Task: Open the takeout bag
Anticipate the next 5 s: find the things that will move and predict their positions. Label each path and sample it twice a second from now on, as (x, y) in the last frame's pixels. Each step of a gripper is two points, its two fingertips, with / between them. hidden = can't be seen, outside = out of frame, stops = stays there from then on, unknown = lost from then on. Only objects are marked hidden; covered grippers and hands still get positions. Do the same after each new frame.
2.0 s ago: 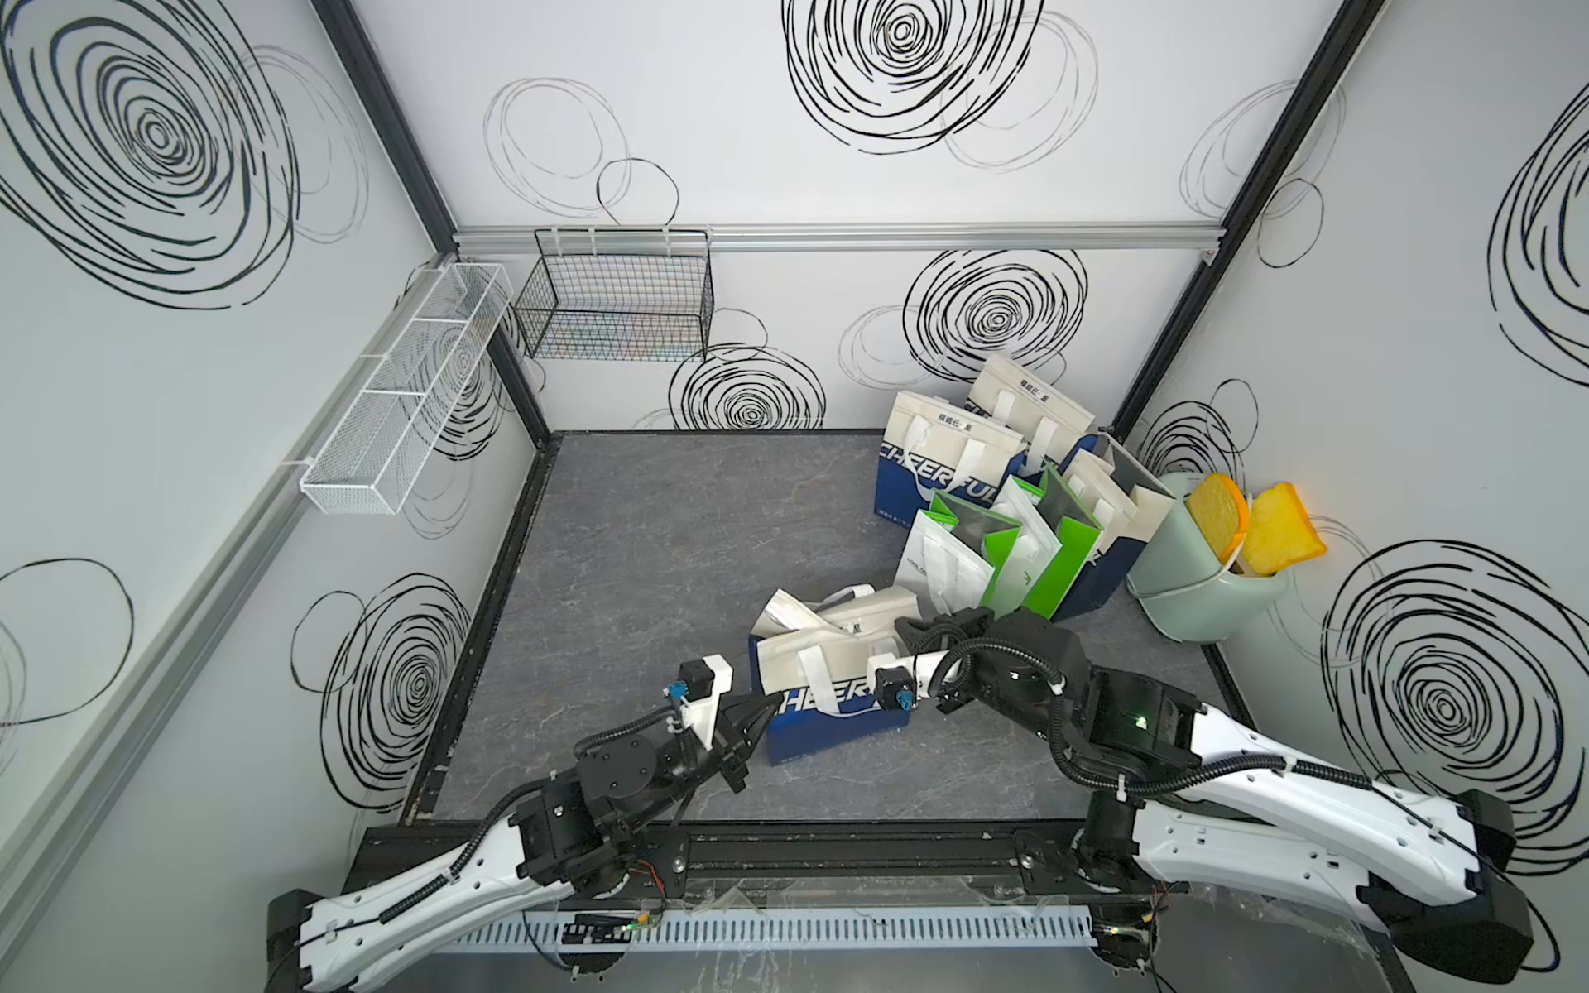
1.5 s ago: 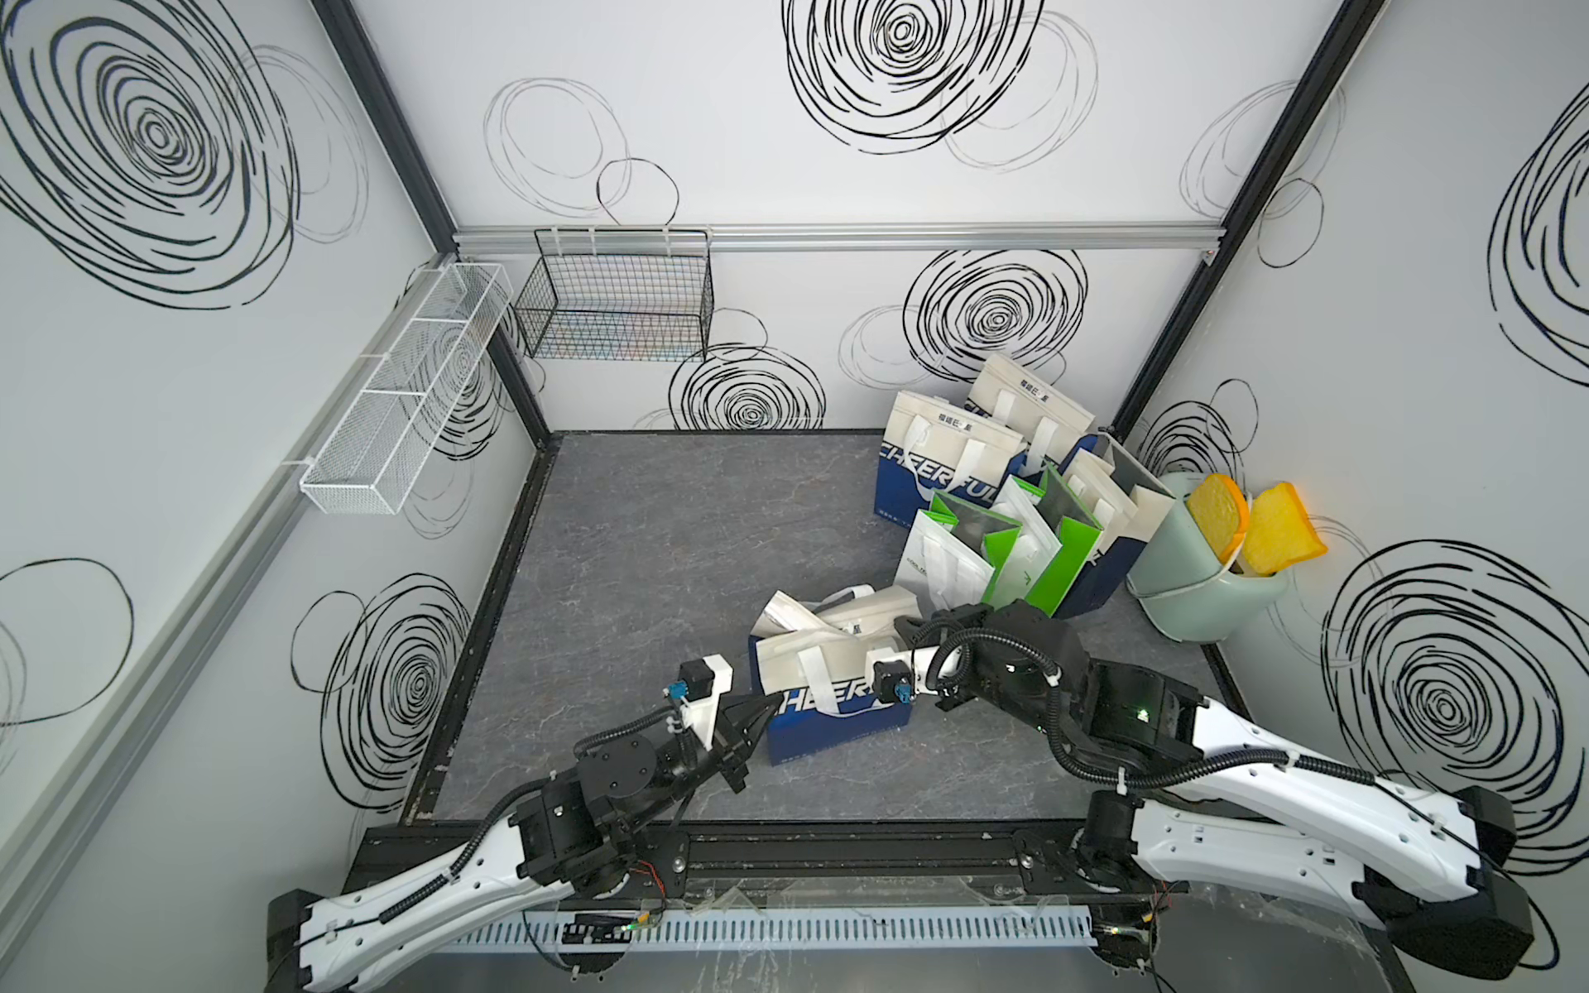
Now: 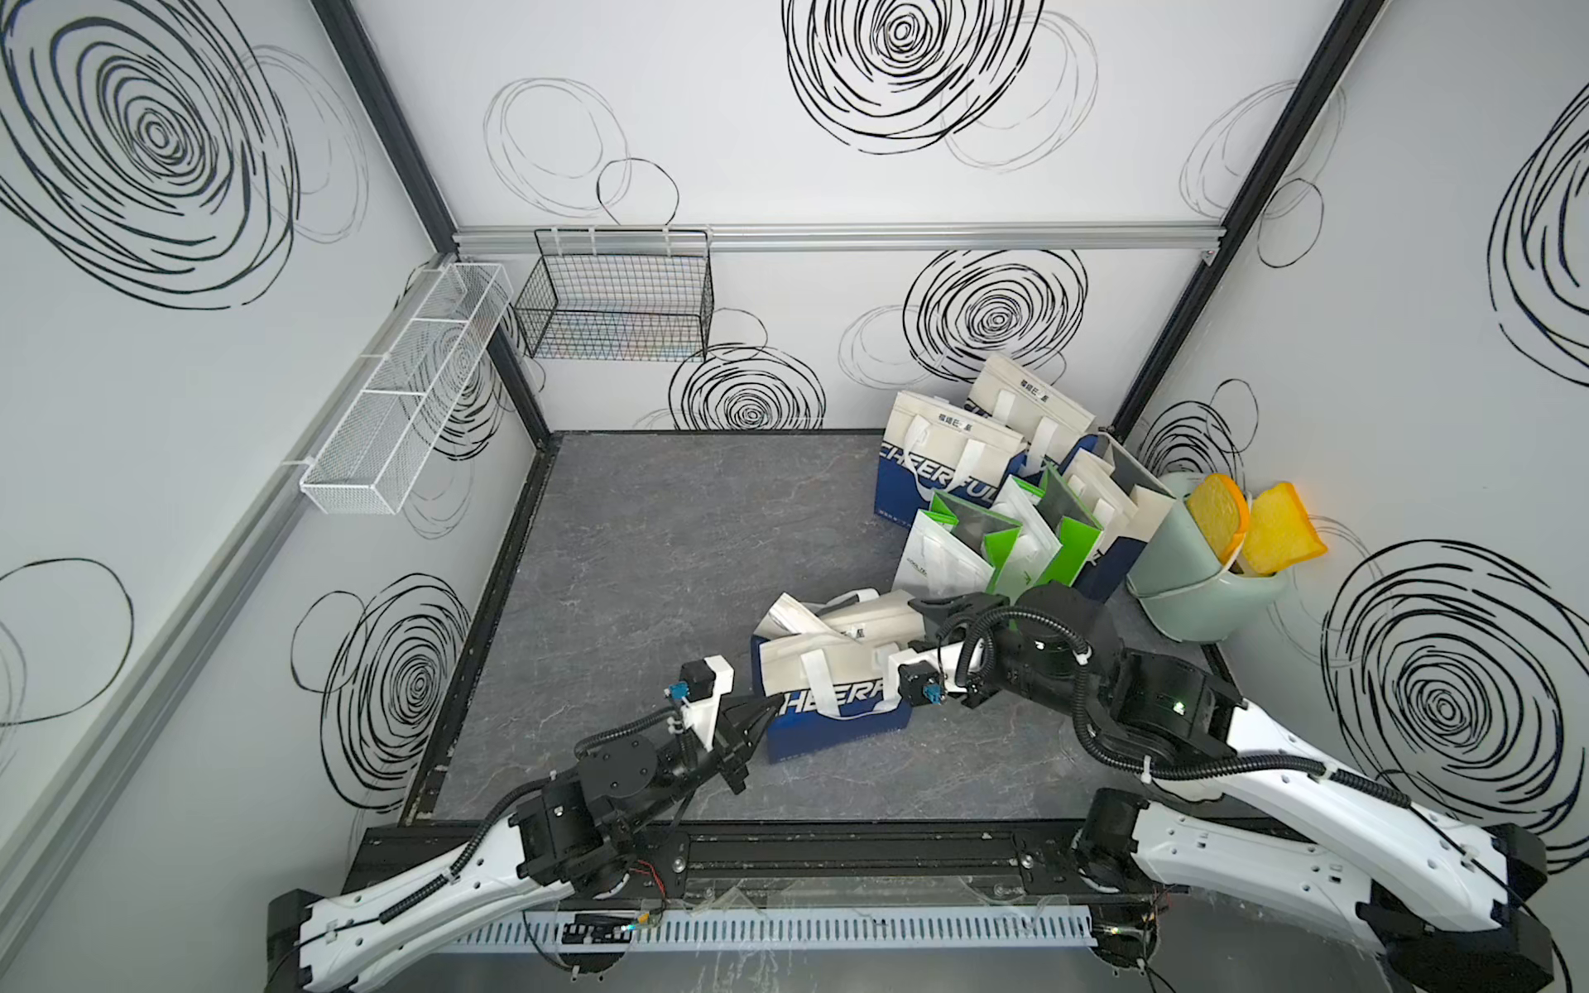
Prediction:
robot's right gripper: (910, 644)/(910, 604) (909, 638)/(907, 604) (907, 622)/(907, 606) (902, 614)/(902, 612) (896, 599)/(896, 597) (893, 595)/(893, 593) (890, 599)/(891, 595) (890, 617)/(893, 589) (903, 638)/(902, 599) (893, 617)/(894, 585) (886, 606)/(886, 600)

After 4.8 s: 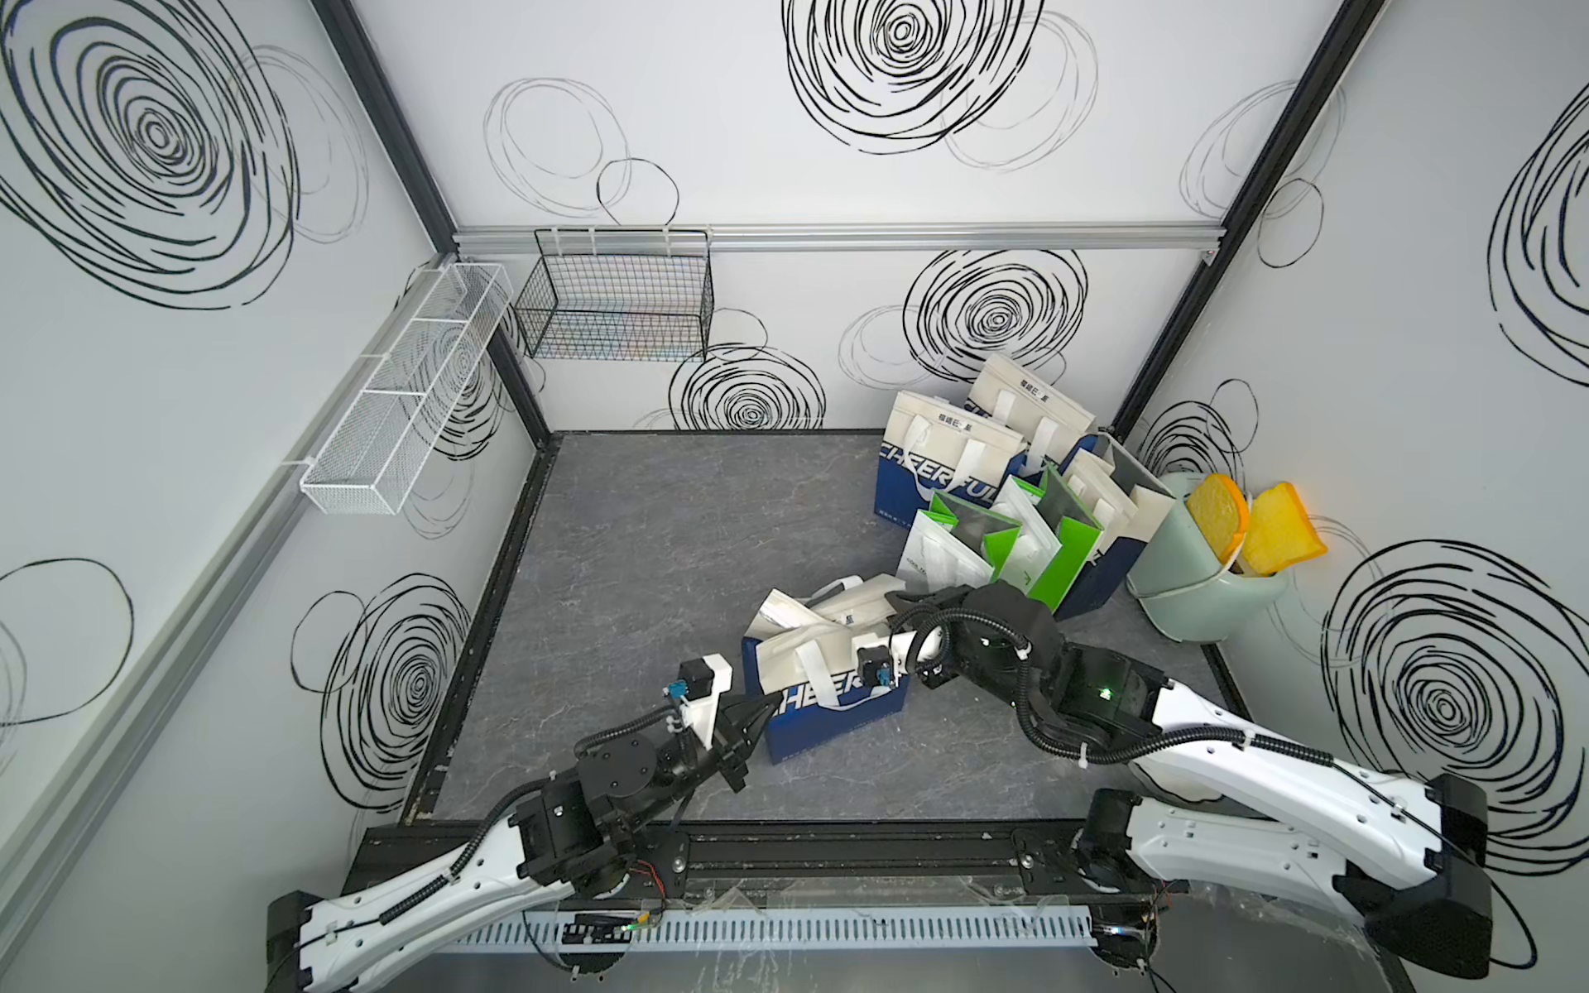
robot's right gripper: (890, 610)/(890, 594) (883, 601)/(883, 600) (879, 592)/(880, 591) (884, 590)/(884, 589) (889, 587)/(890, 586) (888, 576)/(888, 575) (899, 536)/(917, 500) (863, 675)/(861, 624) (847, 647)/(849, 616) (839, 628)/(839, 626) (838, 625)/(838, 624)

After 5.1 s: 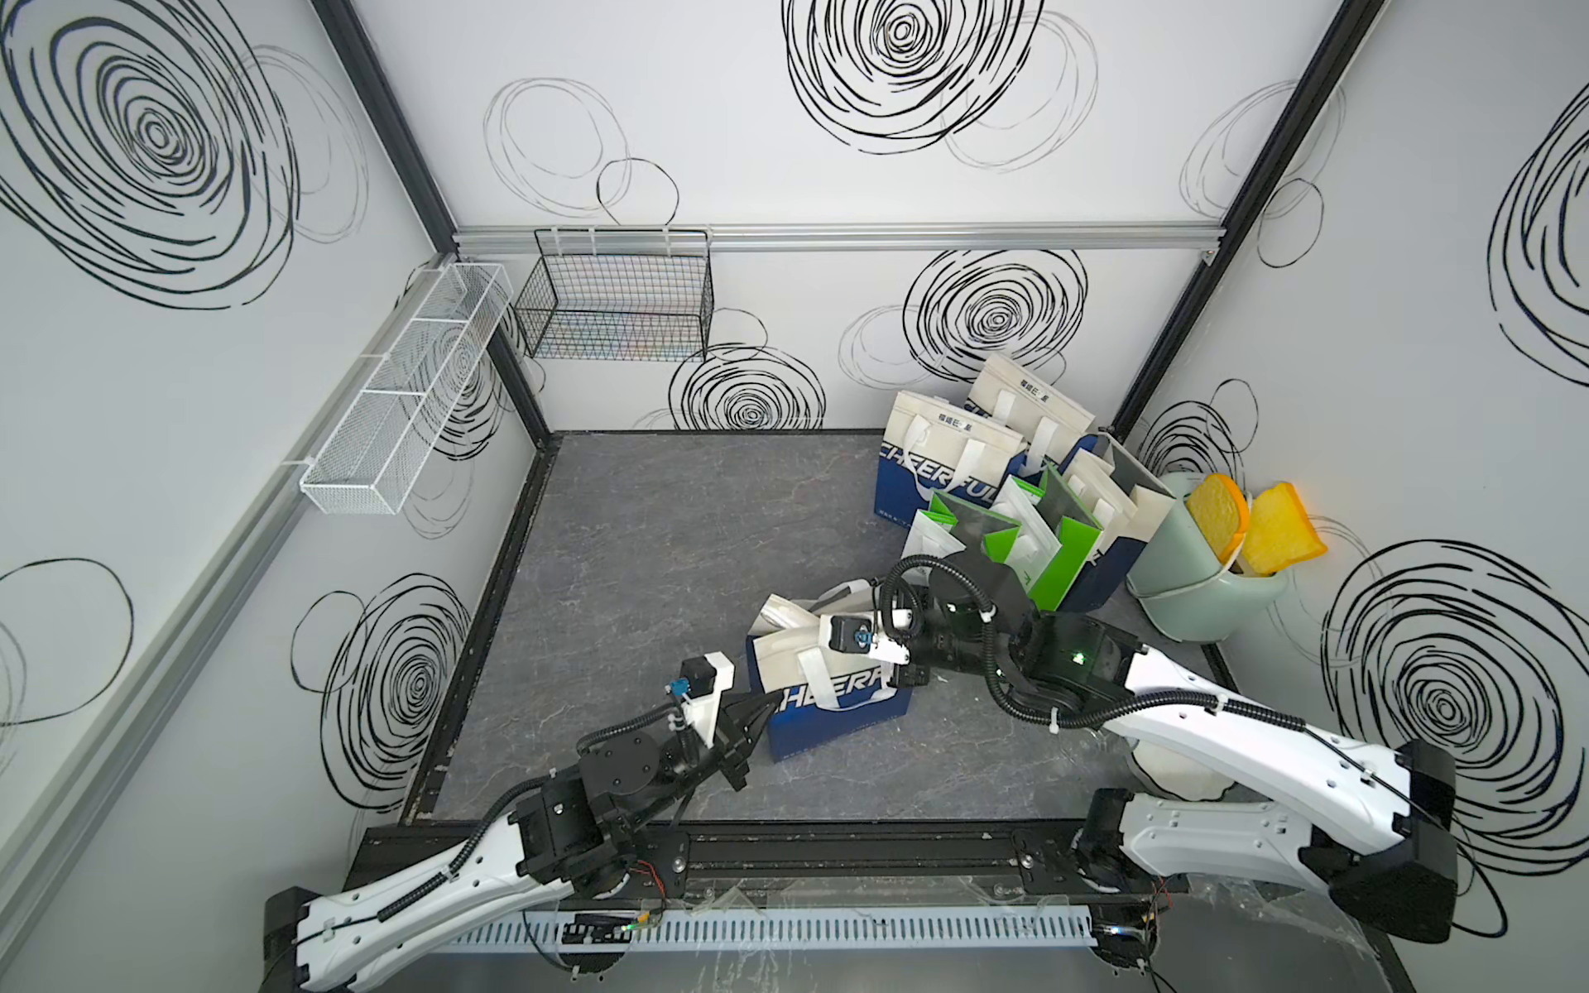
robot's left gripper: (781, 692)/(782, 694) (781, 691)/(782, 693) (780, 691)/(781, 692) (779, 690)/(781, 691) (780, 691)/(781, 692) (780, 691)/(781, 693) (779, 692)/(780, 693) (779, 693)/(780, 694) (779, 695)/(780, 697) (753, 669)/(789, 702) (747, 611)/(802, 662)
robot's right gripper: (840, 622)/(840, 620) (845, 598)/(845, 597) (845, 597)/(845, 595) (845, 597)/(845, 595) (847, 593)/(847, 592) (847, 581)/(846, 580) (847, 576)/(847, 575) (848, 570)/(847, 569) (848, 554)/(848, 552) (838, 565)/(842, 509) (927, 618)/(957, 549)

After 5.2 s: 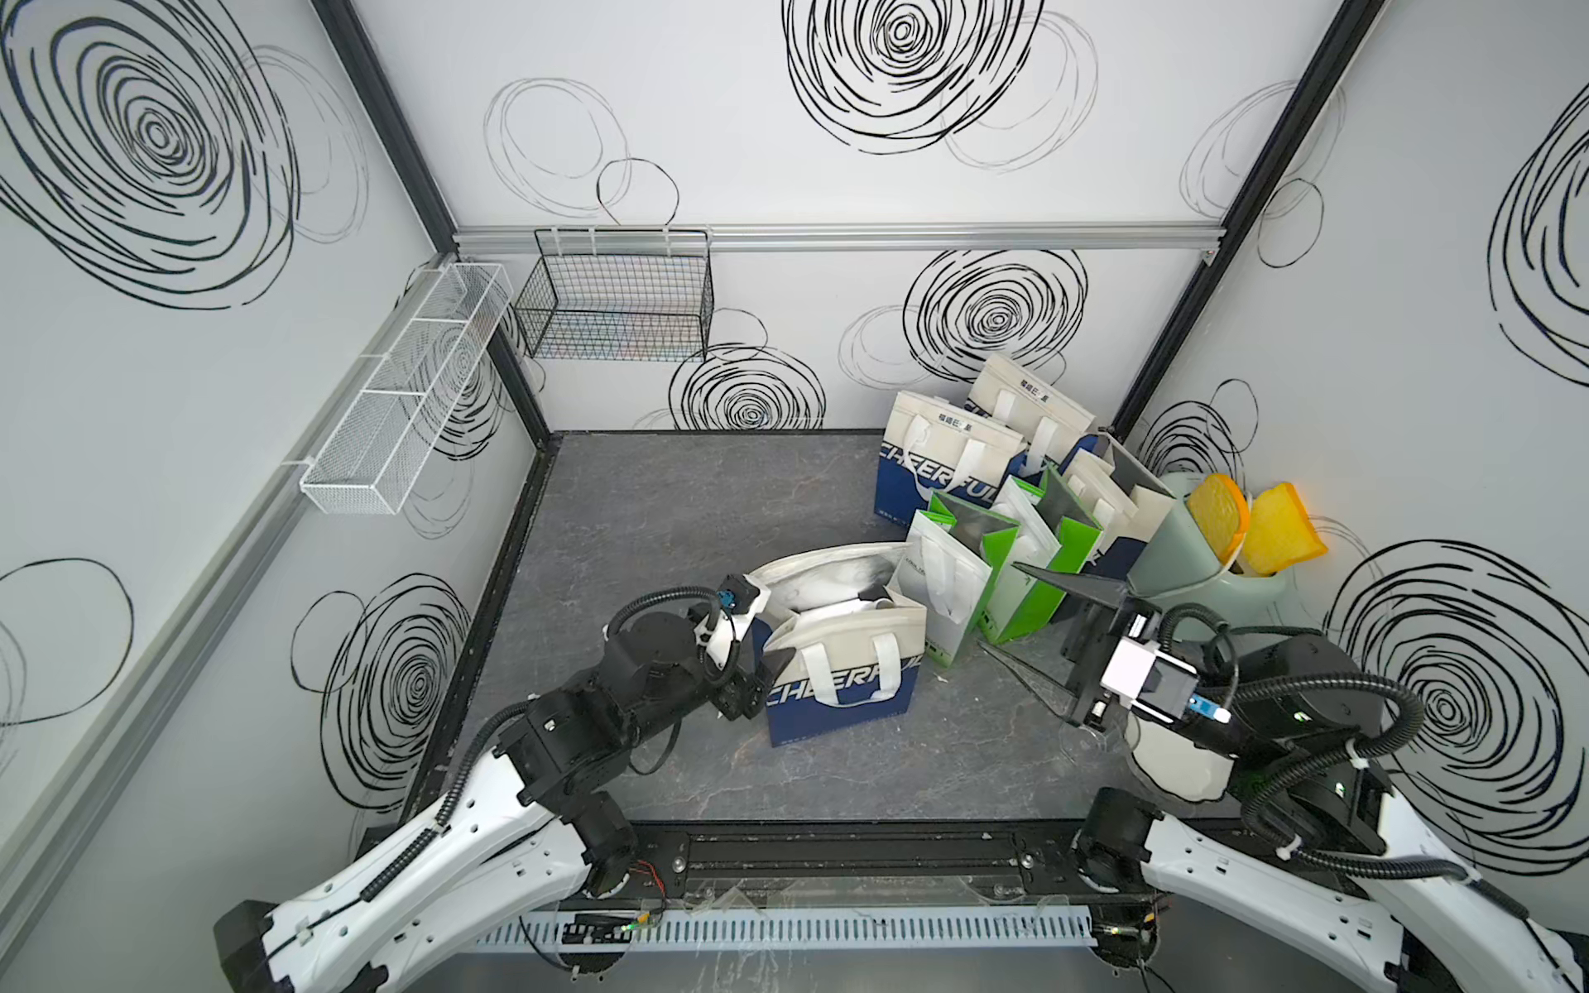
blue and white takeout bag: (837, 643) (839, 645) (782, 588) (688, 519) (613, 474) (606, 492) stops
blue and white takeout bag: (944, 467) (944, 467) (944, 467) (944, 467) (944, 467) (944, 467) (944, 467) (944, 467) (942, 468) (899, 477) (834, 517)
robot's left gripper: (750, 614)/(793, 652) (787, 634)/(788, 636) (703, 541)/(705, 542) (613, 485)/(615, 485) (568, 471)/(570, 471) (535, 467)/(594, 459) (703, 521)/(757, 539) (762, 588)/(803, 623) (766, 614)/(806, 658) (758, 613)/(800, 655) (738, 604)/(784, 642)
robot's right gripper: (970, 637)/(1004, 564) (987, 650)/(1023, 579) (971, 655)/(1005, 586) (953, 662)/(983, 595) (935, 663)/(961, 598) (903, 589)/(936, 533) (918, 384)/(961, 369) (958, 407)/(993, 396) (959, 424)/(980, 416) (928, 423)/(930, 423) (836, 457)/(837, 457)

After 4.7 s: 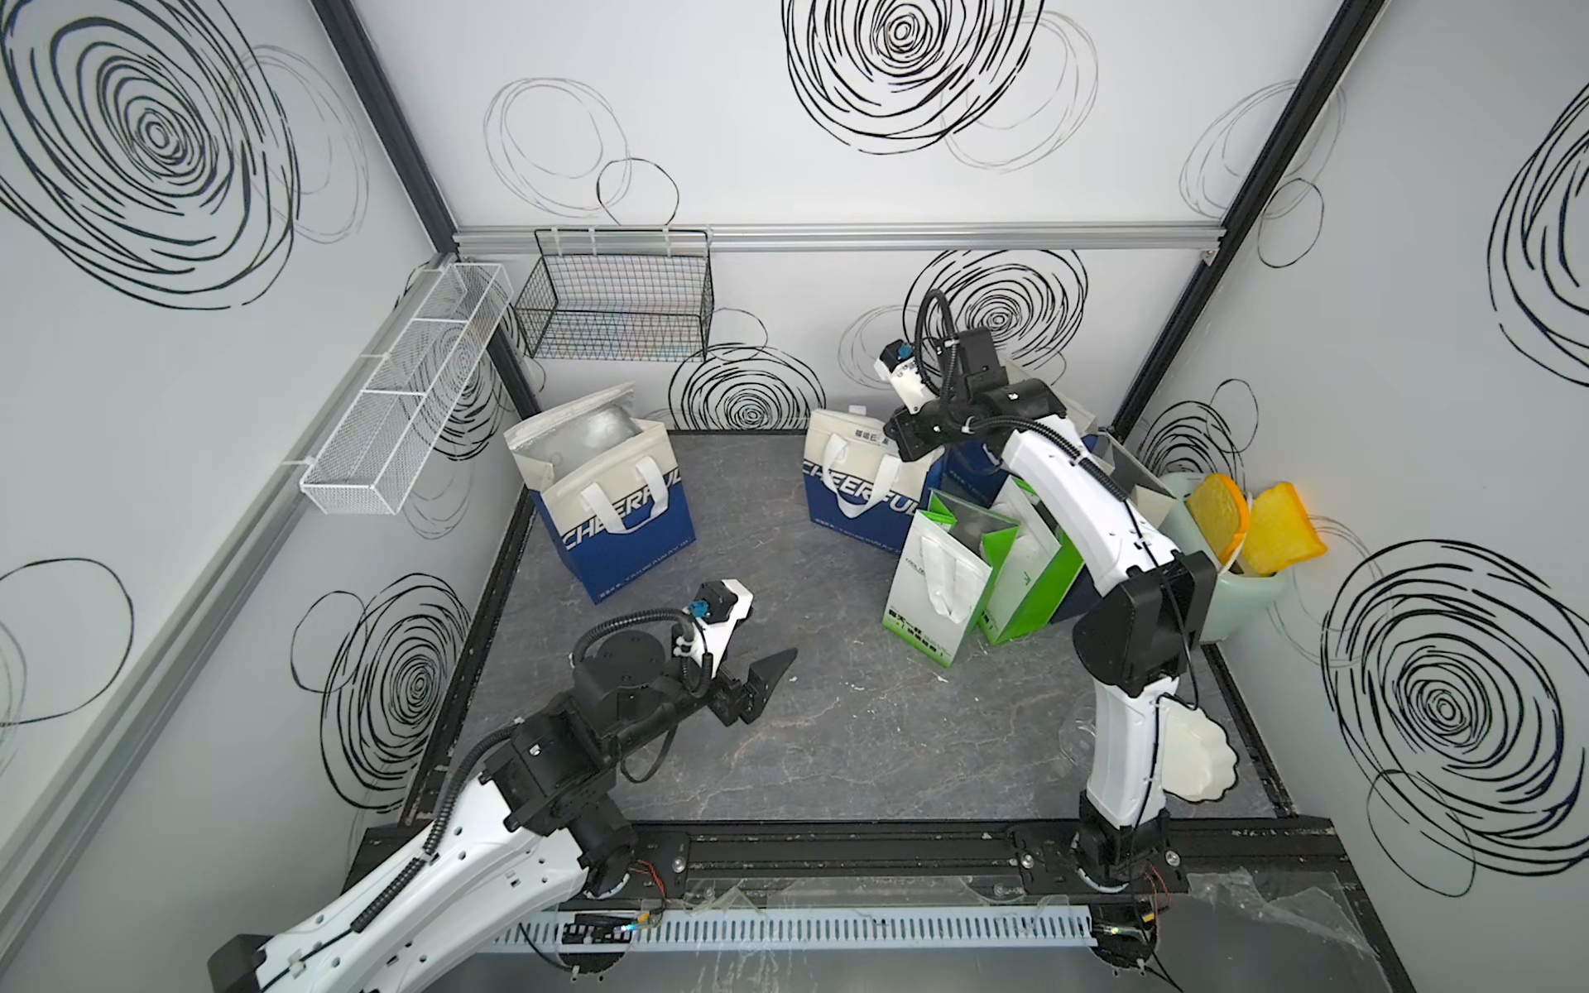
blue and white takeout bag: (871, 482) (809, 541) (823, 614) (833, 659) (836, 663) (842, 670) stops
robot's left gripper: (752, 611)/(795, 651) (729, 601)/(778, 637) (707, 600)/(764, 637) (718, 633)/(767, 666) (745, 648)/(776, 670) (773, 669)/(778, 673) (788, 683)/(789, 684) stops
robot's right gripper: (886, 429)/(887, 429) (824, 487)/(824, 486) (838, 571)/(838, 570) (844, 600)/(844, 599) (846, 600)/(853, 580) (824, 670)/(828, 622) (792, 694)/(795, 638) (779, 676)/(782, 631) (779, 654)/(783, 619) (781, 643)/(785, 620) (784, 637)/(786, 627)

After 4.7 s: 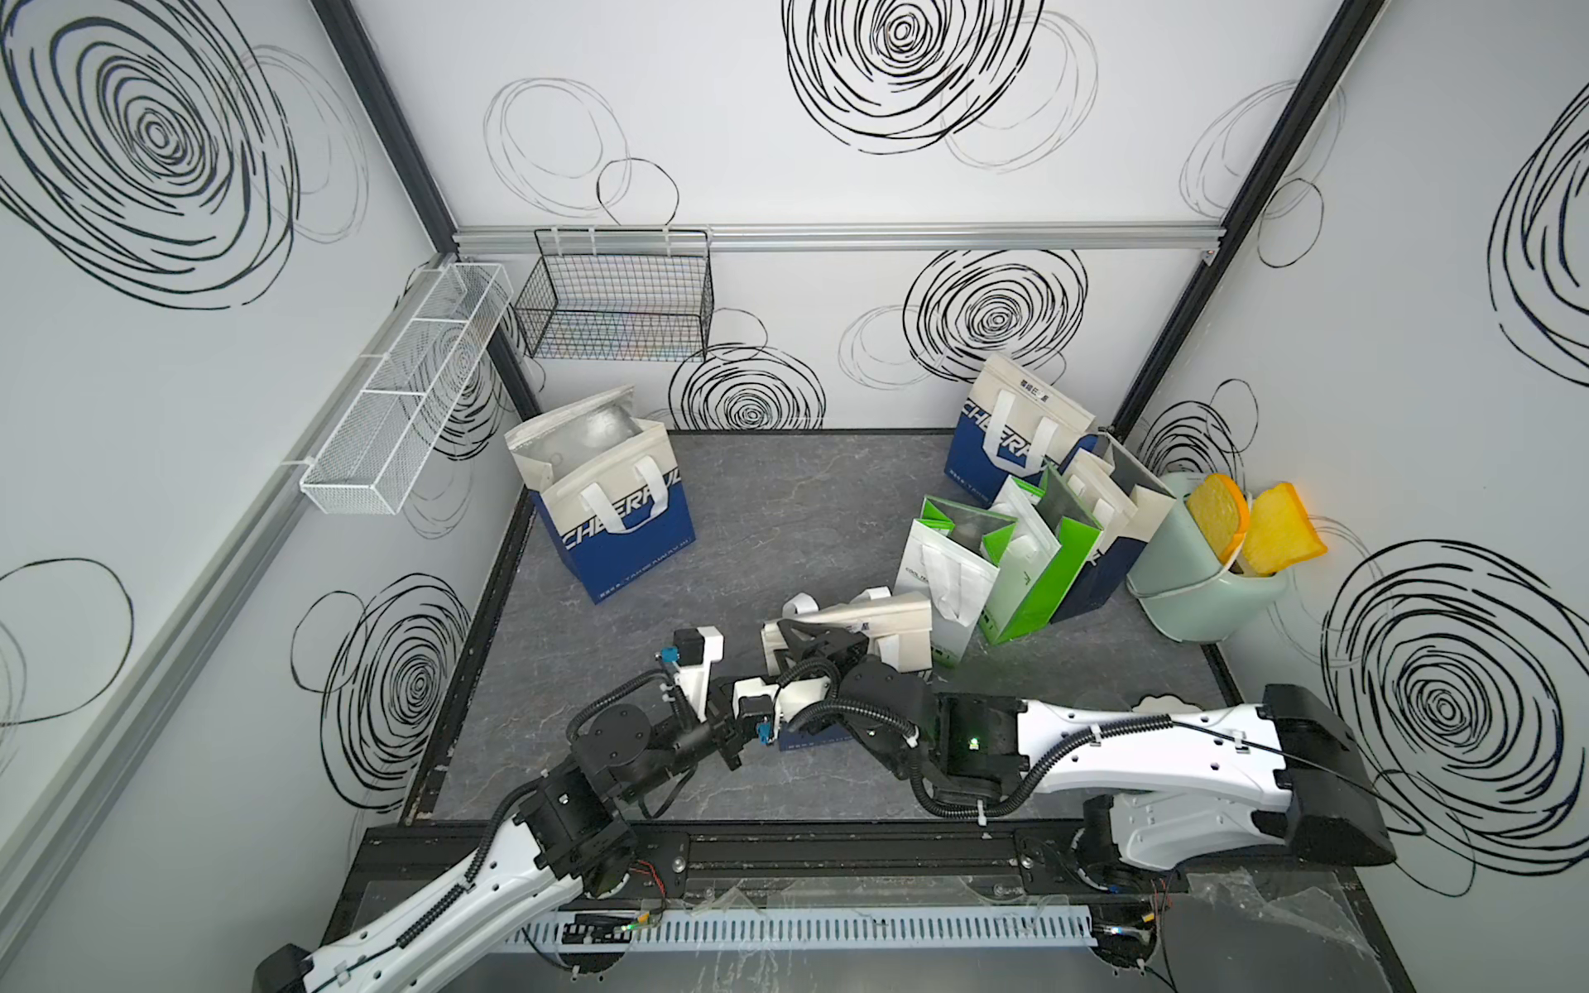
robot's right gripper: (781, 644)/(785, 620) (784, 638)/(786, 628) (782, 648)/(788, 621) (790, 663)/(793, 637) (781, 665)/(783, 638) (781, 653)/(782, 630) (780, 639)/(780, 636) (780, 629)/(781, 628) (797, 599)/(798, 598) stops

